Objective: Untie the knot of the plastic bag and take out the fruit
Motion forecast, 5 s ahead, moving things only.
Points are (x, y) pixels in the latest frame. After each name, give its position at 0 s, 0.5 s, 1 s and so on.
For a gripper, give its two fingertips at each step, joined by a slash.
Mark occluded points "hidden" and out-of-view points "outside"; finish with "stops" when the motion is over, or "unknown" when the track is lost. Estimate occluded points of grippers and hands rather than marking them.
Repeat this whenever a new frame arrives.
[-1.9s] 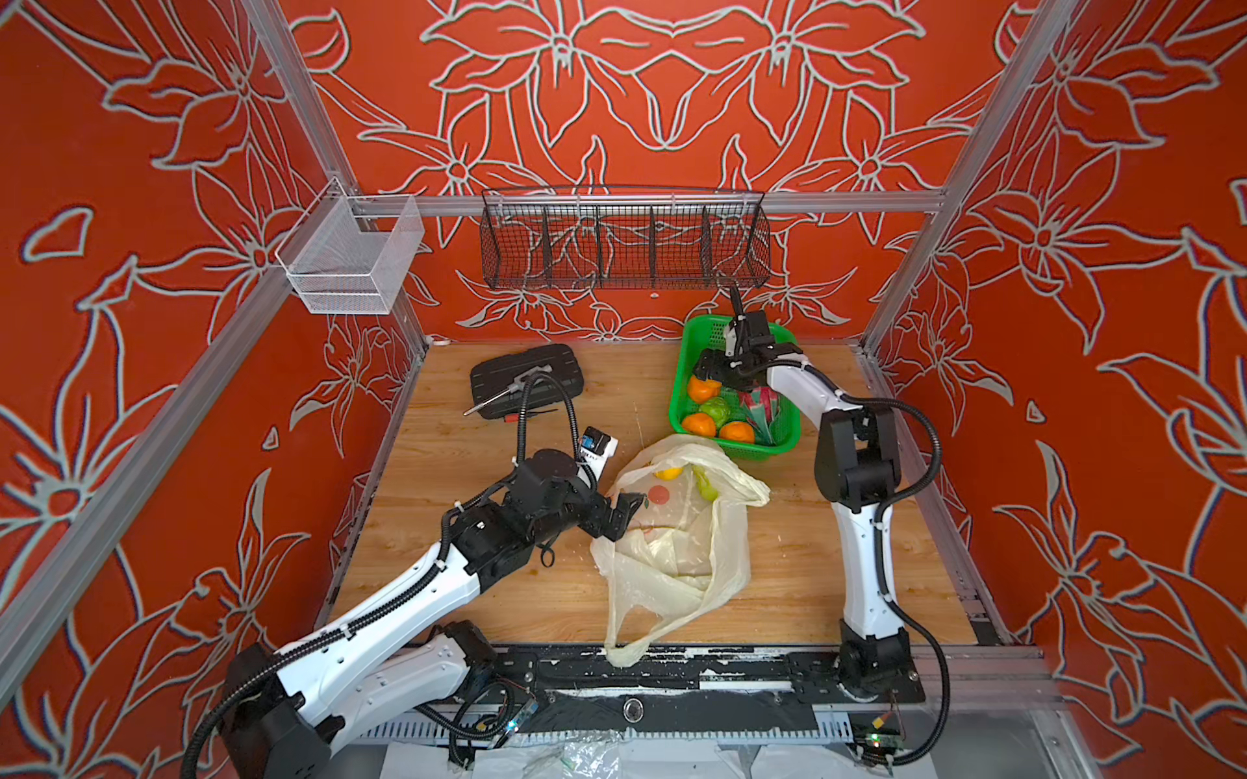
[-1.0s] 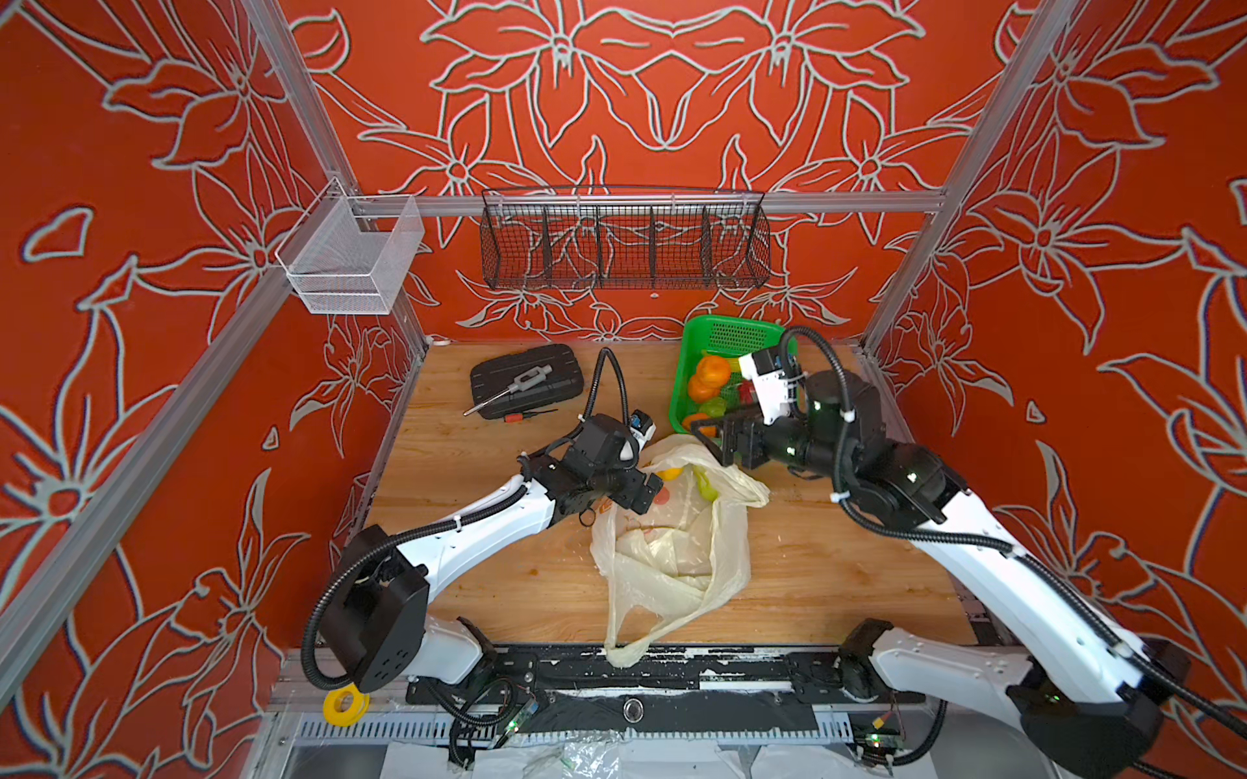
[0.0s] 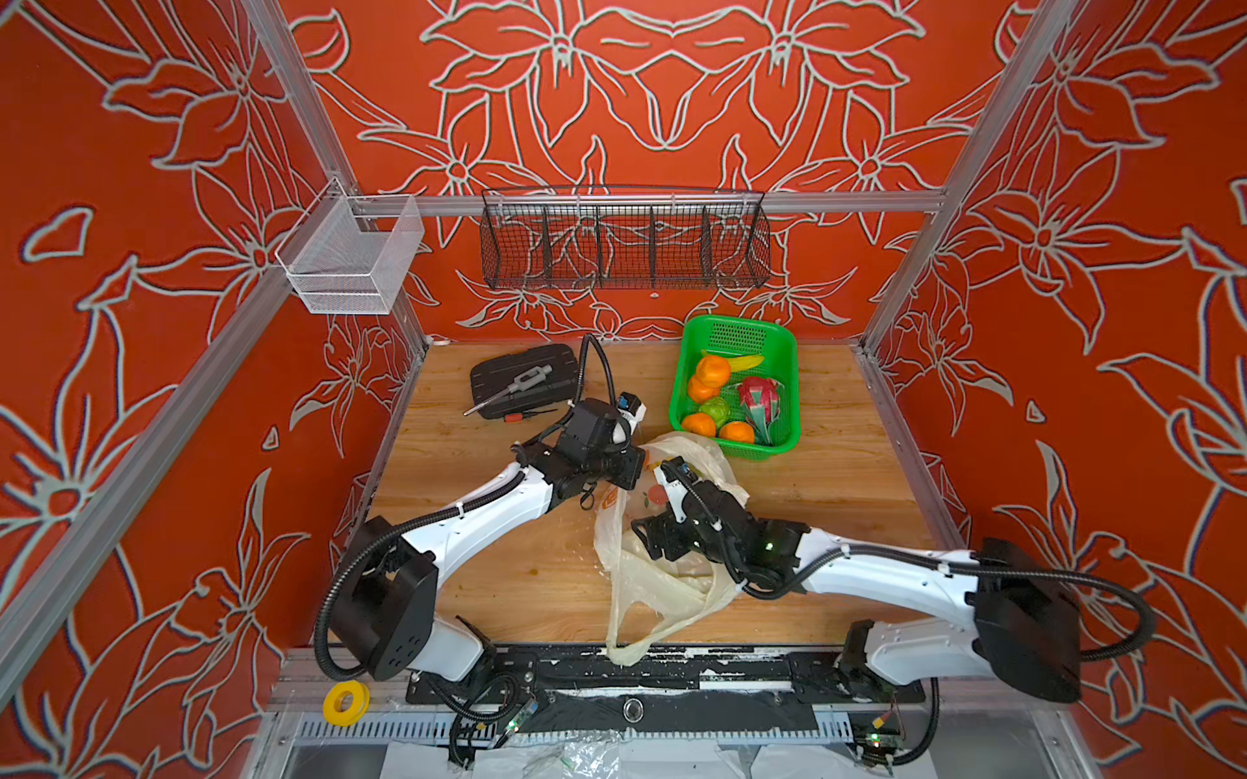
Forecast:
translucent plastic bag: (672, 539) (676, 539) (682, 526) (693, 519) (698, 516) (693, 518) (686, 522) (672, 525) (661, 526) stops
yellow lemon: hidden (662, 465) hidden hidden hidden (670, 464) (670, 478) (691, 464) (724, 425) (757, 386) (764, 361)
left gripper: (645, 460)/(639, 475) (649, 456)/(643, 469) (645, 462)/(639, 475) (646, 460)/(639, 475) (645, 461)/(637, 476) (642, 463)/(634, 477) (638, 462)/(632, 477) (615, 463)/(612, 478) (595, 464)/(591, 482) (596, 464)/(589, 488) (623, 462)/(599, 495)
right gripper: (633, 526)/(653, 557) (647, 497)/(653, 524) (657, 460)/(655, 485) (655, 453)/(656, 479) (658, 454)/(660, 478) (662, 453)/(661, 480) (657, 472)/(666, 504) (672, 463)/(692, 502) (708, 421)/(727, 462) (750, 372)/(761, 405) (758, 347)/(772, 376)

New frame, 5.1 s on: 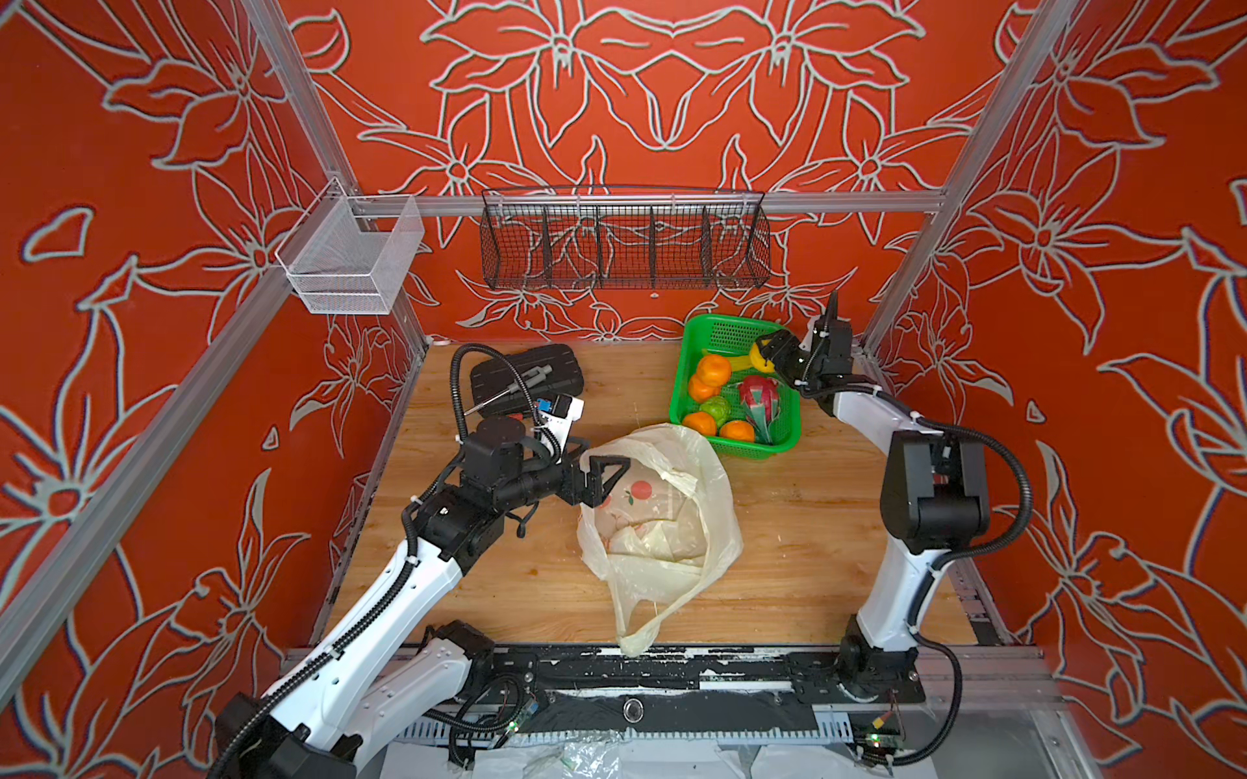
translucent plastic bag: (661, 528) (661, 528) (661, 528) (661, 528) (661, 528) (662, 534) (662, 534) (682, 529) (707, 523) (711, 514) (716, 503)
left gripper: (629, 462)/(602, 497) (627, 471)/(598, 506) (625, 468)/(598, 502) (643, 468)/(616, 499) (674, 478)/(655, 509) (691, 453)/(682, 475) (699, 421)/(693, 435) (693, 417)/(689, 432) (682, 435)/(678, 451) (675, 445)/(671, 461) (671, 446)/(668, 462)
right gripper: (758, 343)/(774, 372) (749, 330)/(763, 360) (751, 331)/(767, 361) (749, 344)/(770, 374) (735, 416)/(759, 445) (732, 468)/(759, 500) (684, 522)/(718, 554) (669, 531)/(691, 560) (678, 495)/(687, 524) (672, 468)/(677, 498) (673, 448)/(674, 478)

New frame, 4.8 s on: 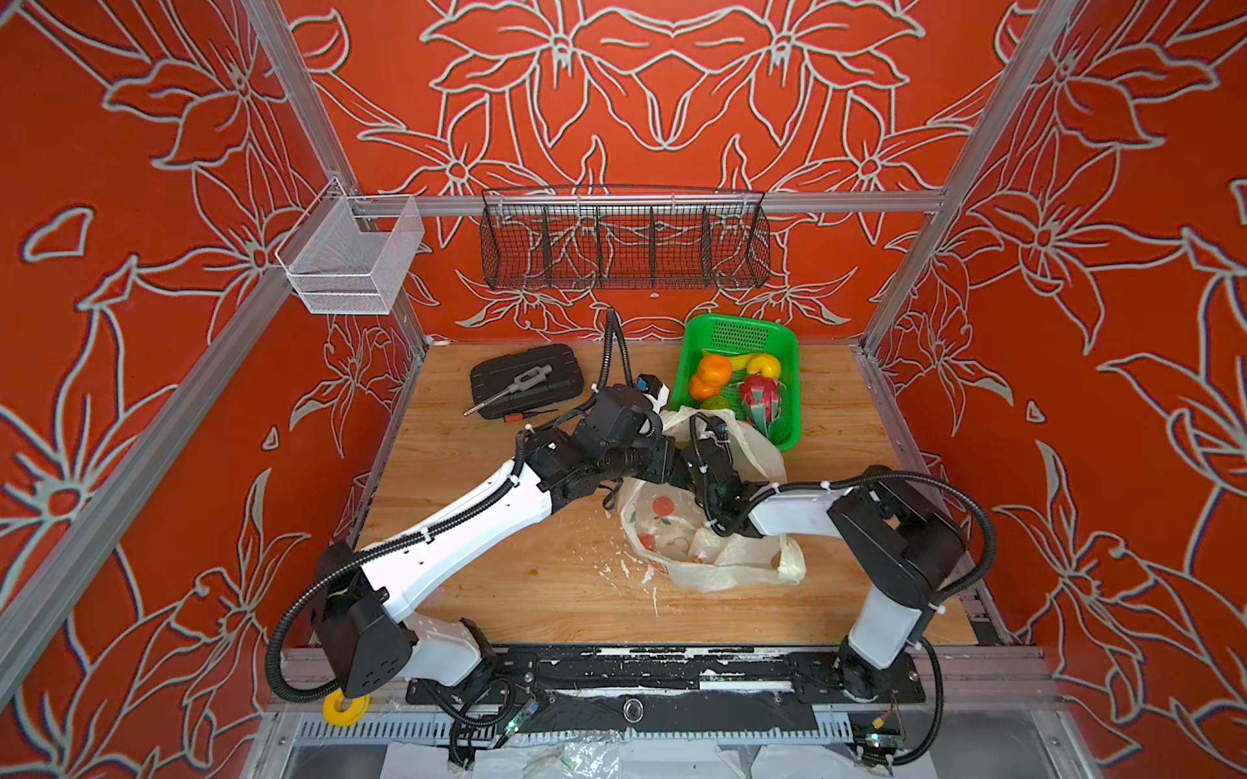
translucent plastic bag: (709, 506) (723, 499) (722, 505) (723, 509) (735, 513) (739, 514) (736, 516) (736, 521) (742, 519) (740, 539) (740, 557)
green pear: hidden hidden (691, 455) (699, 473) (705, 492) (718, 502) (735, 501) (735, 475) (739, 415) hidden hidden
left gripper: (674, 446)/(670, 462) (668, 446)/(664, 462) (660, 442)/(655, 458) (647, 435)/(641, 452) (679, 465)/(672, 480) (683, 477)/(676, 490) (667, 473)/(661, 487) (669, 479)/(660, 493) (664, 505)/(649, 526) (655, 504)/(627, 539) (668, 487)/(641, 520)
right gripper: (674, 452)/(676, 481) (672, 445)/(673, 476) (671, 455)/(681, 483) (678, 479)/(695, 503) (687, 491)/(702, 515) (700, 503)/(716, 529) (714, 509)/(735, 540) (716, 482)/(742, 520) (724, 412)/(742, 442) (701, 462)/(717, 485) (690, 440)/(711, 465)

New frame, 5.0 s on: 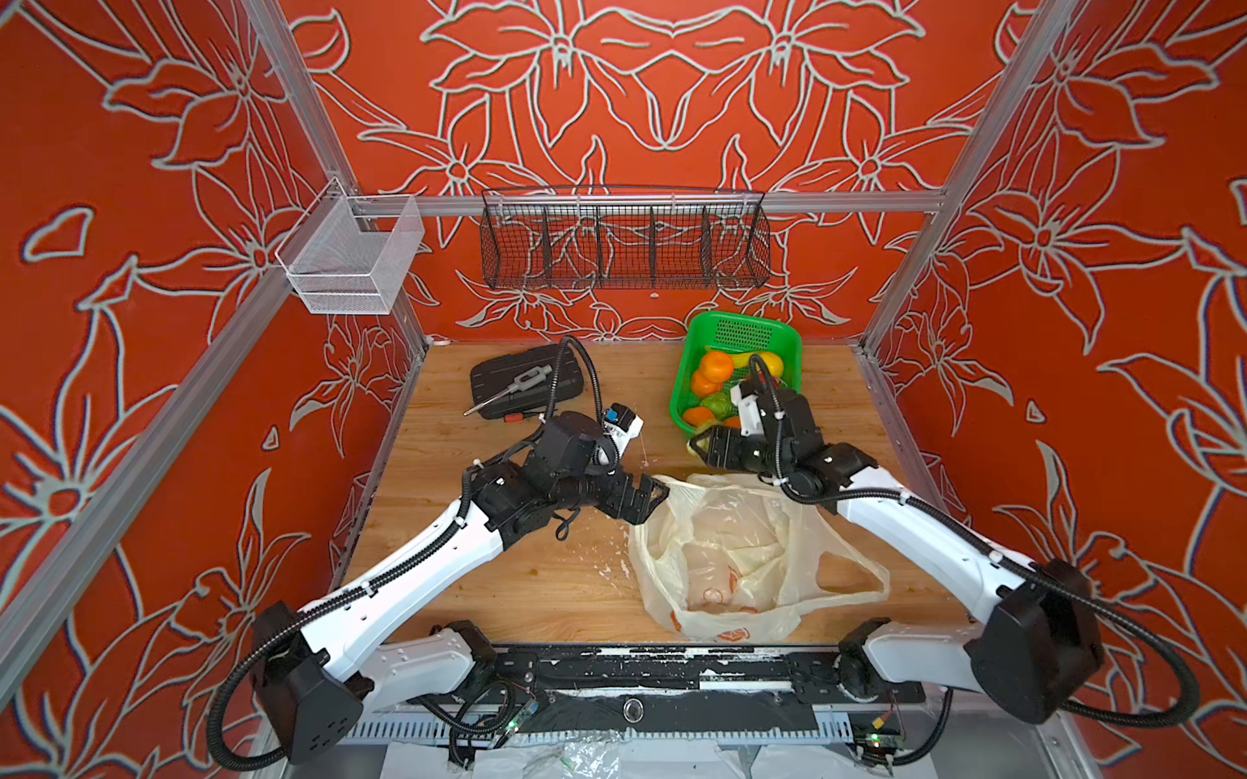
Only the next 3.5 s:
green pear: hidden hidden (742, 333) (729, 339) (717, 347) stops
left gripper: (668, 487)/(641, 520) (664, 483)/(637, 518) (661, 480)/(637, 515) (643, 476)/(625, 514) (614, 471)/(599, 514) (553, 472)/(554, 513) (532, 470)/(534, 503) (531, 464)/(533, 497)
right gripper: (690, 440)/(711, 465) (725, 370)/(738, 393) (731, 331)/(747, 354) (733, 330)/(753, 353) (751, 339)/(770, 366) (804, 419)/(802, 446) (795, 458)/(793, 484) (789, 460)/(788, 486)

